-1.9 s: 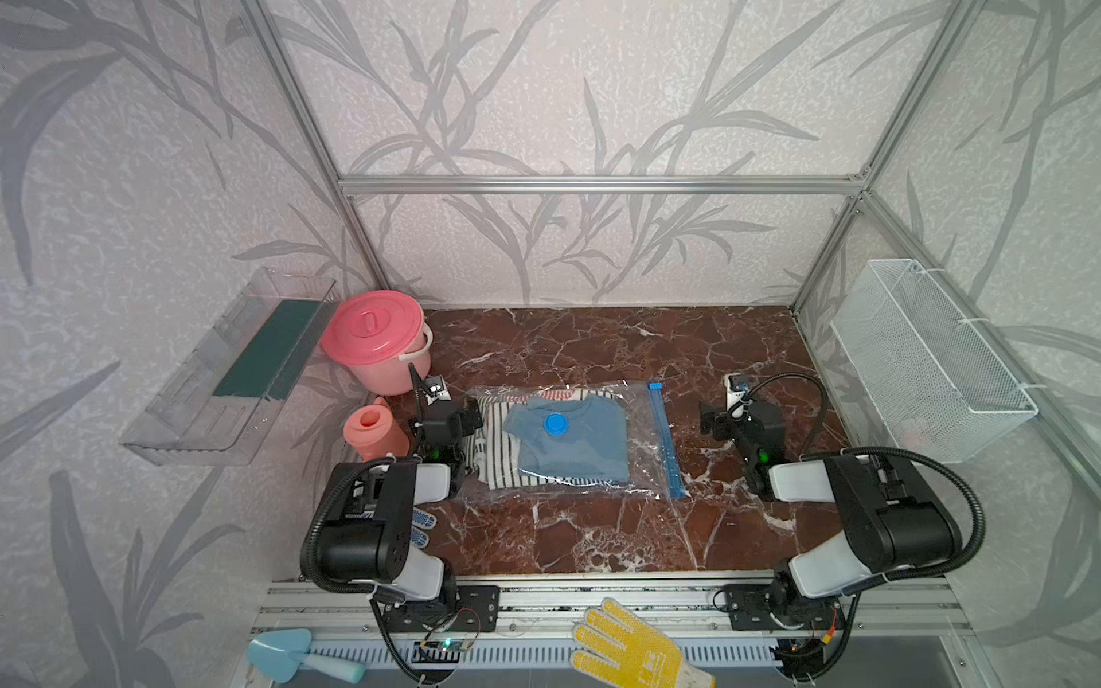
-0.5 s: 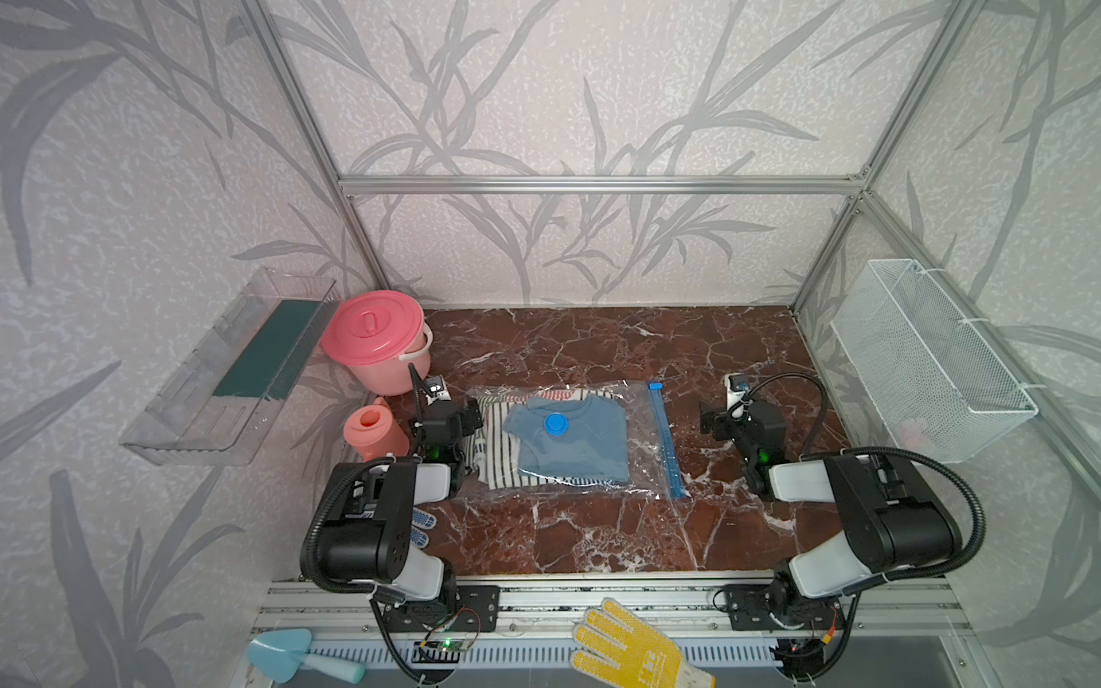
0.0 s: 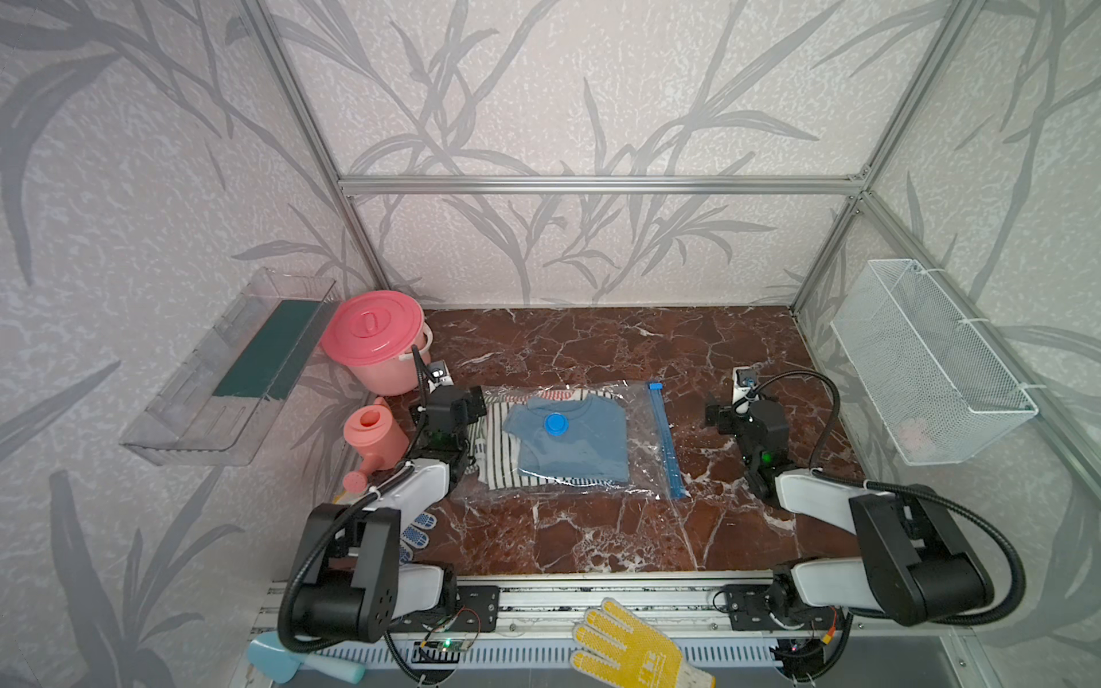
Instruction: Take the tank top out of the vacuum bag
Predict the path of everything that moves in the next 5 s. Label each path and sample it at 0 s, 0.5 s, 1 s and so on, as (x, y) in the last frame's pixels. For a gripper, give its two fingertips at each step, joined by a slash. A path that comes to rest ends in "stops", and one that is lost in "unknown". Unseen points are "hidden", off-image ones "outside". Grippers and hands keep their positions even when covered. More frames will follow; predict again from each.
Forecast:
clear vacuum bag with blue zip: (569, 440) (569, 440) (569, 440) (569, 440) (573, 438) (587, 433) (600, 428) (604, 426) (606, 419) (600, 410) (581, 400)
blue tank top: (571, 439) (571, 439) (571, 439) (571, 439) (574, 434) (588, 430) (600, 427) (604, 426) (607, 419) (607, 410) (592, 402)
black and white striped garment: (544, 442) (544, 442) (544, 442) (544, 442) (548, 440) (563, 434) (576, 430) (581, 427) (585, 417) (585, 404) (570, 393)
robot's left gripper: (425, 397)/(469, 386) (462, 394)/(504, 382) (494, 417)/(534, 409) (489, 421)/(530, 410) (462, 443)/(504, 426) (448, 458)/(486, 432) (471, 454)/(503, 434) (495, 444)/(514, 431) (514, 420)/(520, 416) (532, 381)/(538, 378) (523, 353)/(544, 348)
robot's right gripper: (709, 393)/(753, 389) (699, 378)/(741, 382) (666, 425)/(695, 429) (654, 435)/(662, 436) (656, 423)/(657, 423) (673, 409)/(674, 409) (693, 414)/(694, 415) (691, 415)/(692, 415) (689, 416)/(690, 416) (682, 424)/(683, 424) (628, 428)/(629, 428)

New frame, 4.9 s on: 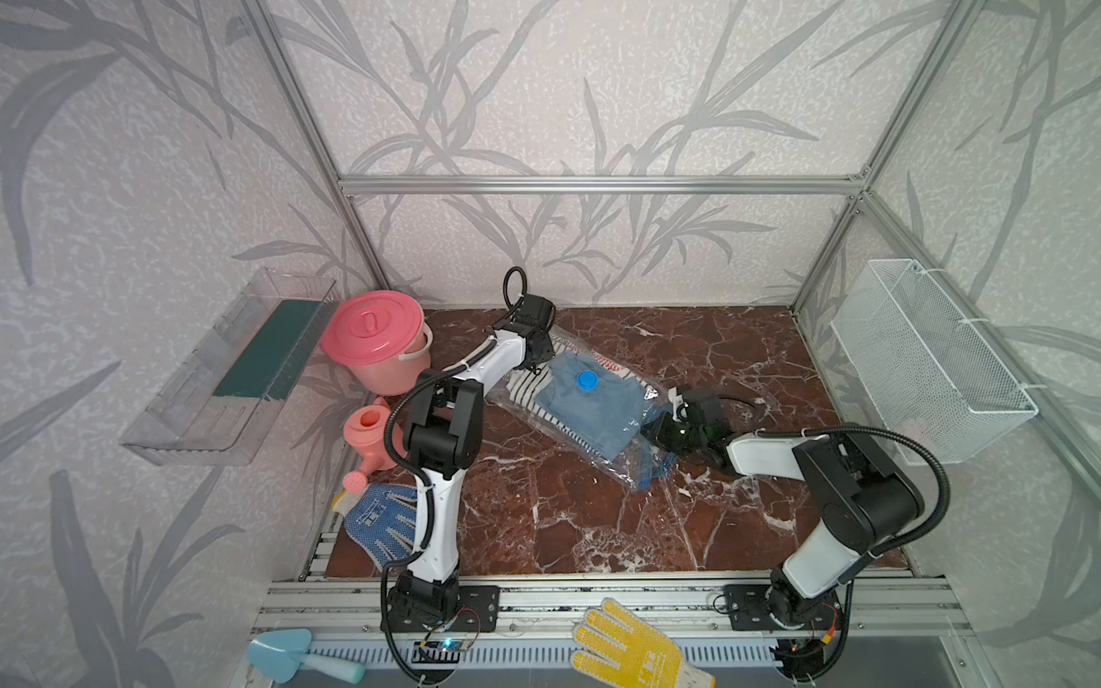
clear vacuum bag with blue zip: (583, 401) (572, 398) (566, 396) (566, 396) (566, 396) (567, 396) (567, 396) (578, 398) (595, 401) (601, 407) (607, 419)
blue tank top: (595, 402) (581, 398) (571, 396) (569, 396) (569, 396) (569, 396) (568, 396) (580, 400) (598, 407) (607, 417) (615, 431)
black and white striped garment: (573, 394) (559, 389) (550, 385) (550, 385) (550, 385) (550, 385) (550, 385) (562, 386) (579, 388) (588, 395) (597, 409)
robot's left gripper: (529, 357)/(544, 352) (511, 373)/(542, 367) (541, 396)/(575, 395) (576, 413)/(608, 421) (481, 389)/(515, 374) (458, 395)/(482, 375) (480, 378)/(480, 377) (498, 347)/(499, 347) (538, 328)/(539, 327) (552, 317)/(553, 317) (552, 340)/(553, 340)
robot's right gripper: (639, 430)/(640, 431) (603, 414)/(618, 423) (633, 425)/(663, 435) (668, 441)/(700, 452) (668, 449)/(702, 455) (668, 452)/(703, 457) (665, 448)/(700, 451) (664, 449)/(699, 453) (659, 443)/(694, 446) (649, 434)/(682, 439) (649, 434)/(682, 439)

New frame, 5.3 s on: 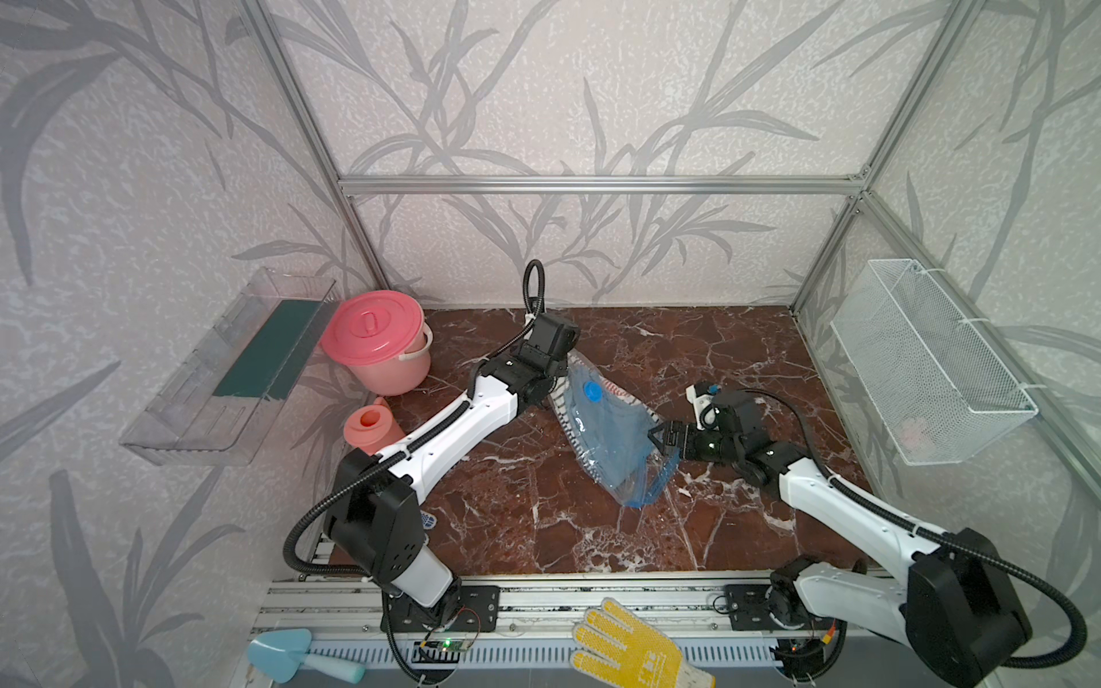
clear vacuum bag with blue zip: (607, 425) (581, 430) (581, 430) (582, 430) (585, 427) (588, 411) (578, 401) (569, 398) (568, 420) (552, 428) (545, 427)
blue tank top: (611, 435) (592, 432) (592, 432) (592, 431) (593, 429) (595, 426) (584, 423) (574, 425) (571, 442) stops
black and white striped garment: (597, 416) (569, 418) (569, 418) (569, 418) (572, 412) (581, 395) (572, 382) (563, 376) (559, 401) (544, 415) (540, 415)
robot's left gripper: (539, 348)/(540, 348) (469, 370)/(496, 358) (455, 412)/(480, 393) (469, 403)/(480, 392) (480, 383)/(481, 382) (536, 304)/(537, 304) (533, 307)/(534, 307) (527, 288)/(529, 288) (526, 301)/(527, 301) (495, 317)/(537, 307) (507, 368)/(552, 365)
robot's right gripper: (649, 434)/(682, 439) (650, 434)/(683, 440) (653, 435)/(686, 441) (656, 435)/(689, 442) (660, 436)/(693, 444) (658, 438)/(690, 446) (655, 434)/(686, 442) (653, 430)/(683, 438) (649, 427)/(678, 437) (649, 435)/(678, 446) (627, 454)/(654, 466)

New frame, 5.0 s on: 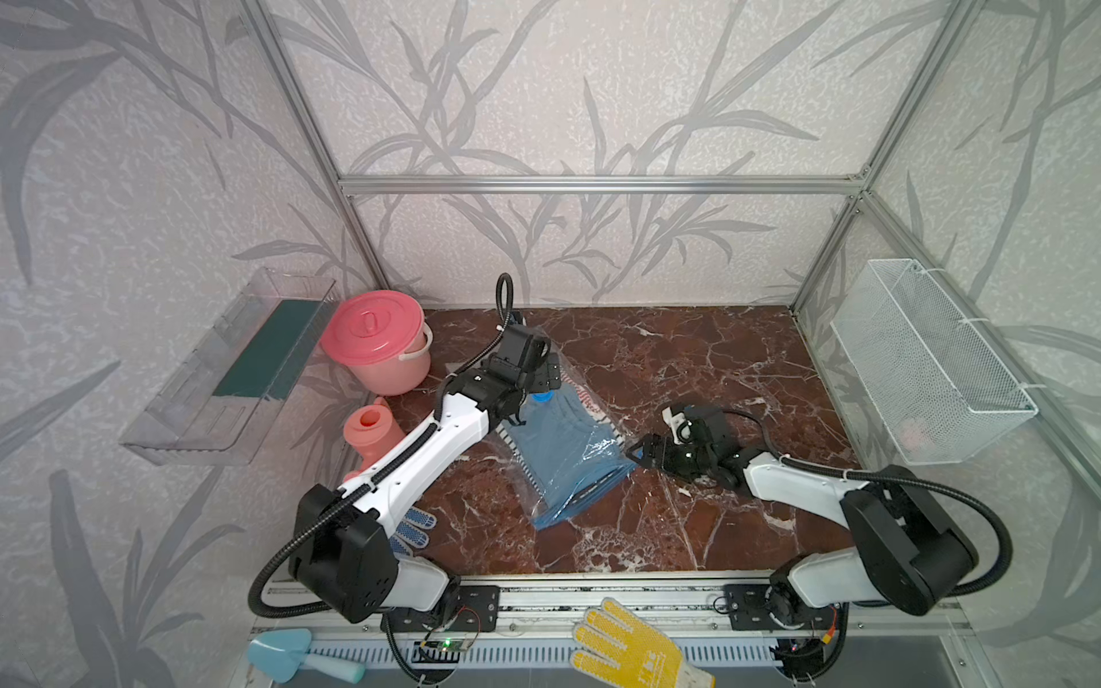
clear vacuum bag with blue zip: (545, 427) (544, 425) (538, 409) (540, 399) (542, 397) stops
blue tank top: (566, 447) (566, 447) (563, 435) (573, 421) (575, 418) (575, 418) (575, 418) (577, 416) stops
black and white striped garment: (540, 415) (540, 415) (532, 402) (530, 394) stops
robot's left gripper: (507, 368)/(552, 365) (506, 388)/(551, 384) (514, 399)/(559, 398) (529, 408)/(573, 411) (539, 418)/(582, 424) (566, 424)/(605, 435) (583, 433)/(607, 440) (606, 429)/(607, 429) (625, 405)/(626, 405) stops
robot's right gripper: (627, 454)/(654, 466) (609, 452)/(614, 456) (607, 425)/(609, 427) (622, 390)/(635, 402) (630, 421)/(643, 433) (635, 438)/(649, 451) (640, 432)/(652, 443) (652, 434)/(666, 445) (662, 433)/(678, 443) (660, 436)/(674, 446) (638, 437)/(646, 443)

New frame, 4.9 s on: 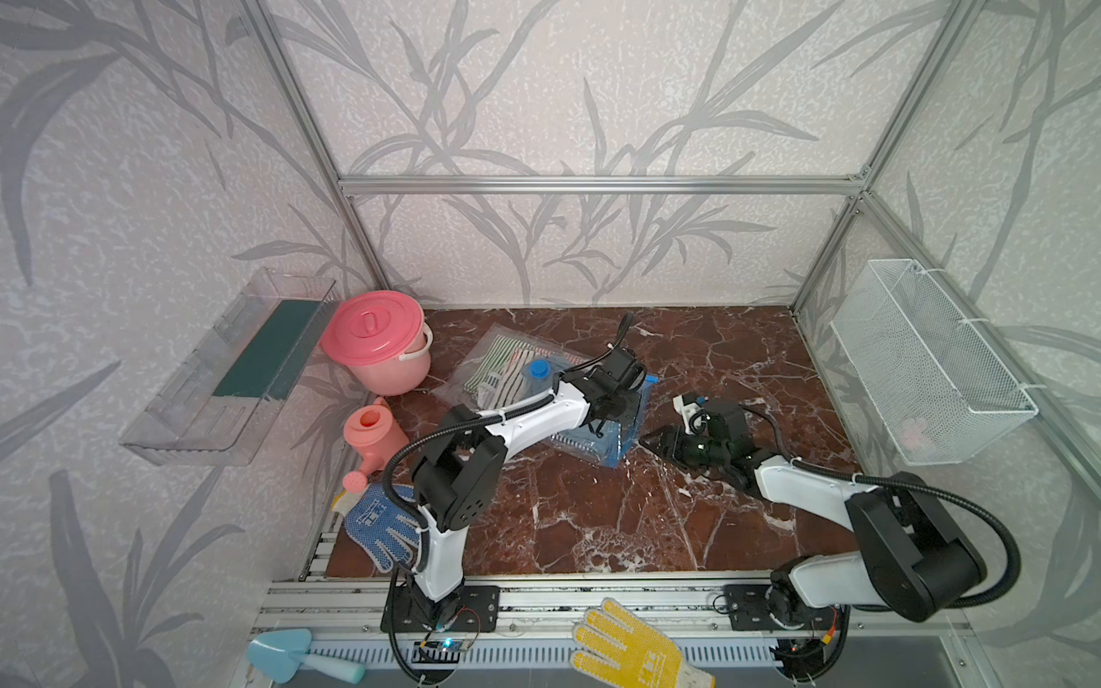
blue tank top: (581, 409) (581, 409) (581, 409) (581, 409) (582, 409) (584, 409) (590, 410) (604, 411) (623, 413) (641, 415) (660, 416)
robot's left gripper: (626, 407)/(627, 408) (623, 408)/(624, 408) (624, 409)/(624, 409) (624, 406)/(625, 407) (622, 405)/(623, 405) (614, 402)/(614, 402) (604, 399)/(605, 399) (600, 398)/(601, 398) (593, 396)/(594, 396) (580, 397)/(581, 397) (567, 395)/(567, 395)
robot's right gripper: (640, 440)/(649, 446) (627, 427)/(633, 433) (619, 420)/(624, 428) (614, 416)/(619, 423) (616, 418)/(617, 419) (619, 412)/(620, 413) (627, 415)/(629, 416) (648, 419)/(649, 419) (671, 409)/(673, 410) (691, 406)/(692, 406) (701, 395)/(703, 396)

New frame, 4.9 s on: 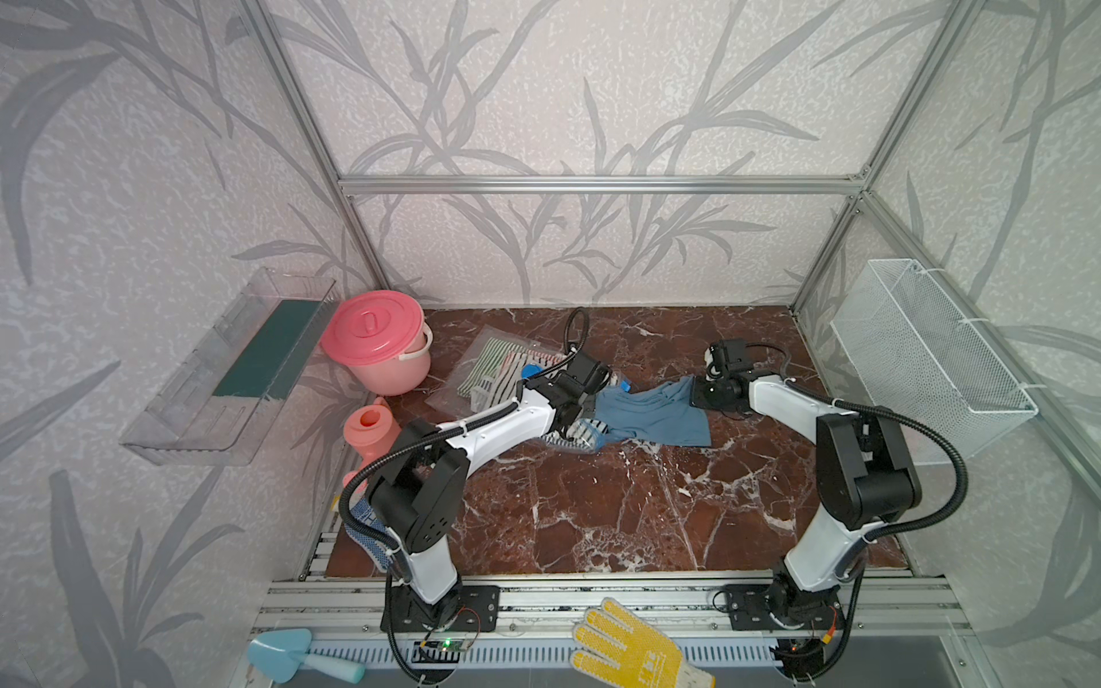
blue tank top: (655, 416) (679, 413) (691, 409) stops
robot's right gripper: (697, 397)/(699, 397) (717, 392)/(719, 392) (729, 386)/(737, 387) (698, 376)/(737, 387) (647, 398)/(685, 402) (623, 412)/(654, 421) (601, 431)/(614, 437) (590, 427)/(600, 432) (583, 417)/(592, 422) stops

